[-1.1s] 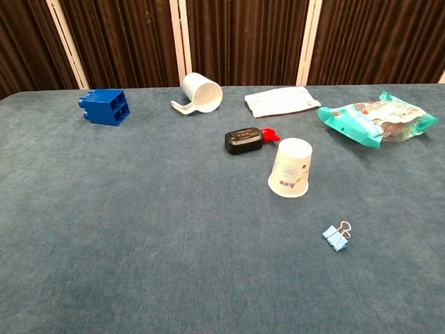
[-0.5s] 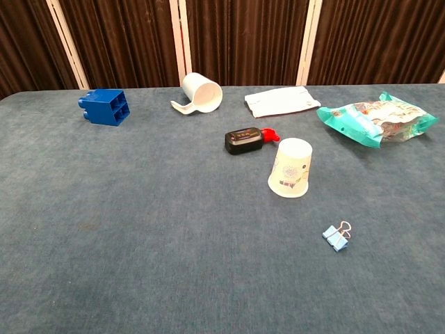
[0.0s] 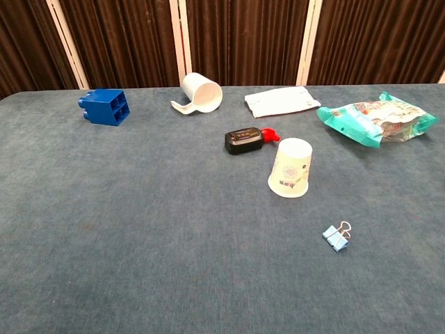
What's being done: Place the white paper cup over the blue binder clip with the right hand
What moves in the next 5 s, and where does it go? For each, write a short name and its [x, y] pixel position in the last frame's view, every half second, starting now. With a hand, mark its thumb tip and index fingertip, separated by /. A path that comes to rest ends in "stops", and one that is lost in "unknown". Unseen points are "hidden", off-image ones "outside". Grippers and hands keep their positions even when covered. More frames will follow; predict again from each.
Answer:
white paper cup: [291, 168] [291, 168] [291, 168] [291, 168] [292, 171] [295, 175] [300, 163] [326, 201] [338, 214] [345, 224] [347, 230]
right robot hand: outside outside [334, 144]/[309, 87] [297, 169]/[272, 115] [290, 169]/[275, 135] [284, 164]/[282, 160] [289, 149]/[287, 145] [315, 192]/[313, 187] [325, 204]/[323, 199] [339, 219]/[320, 187] [387, 203]/[355, 134]

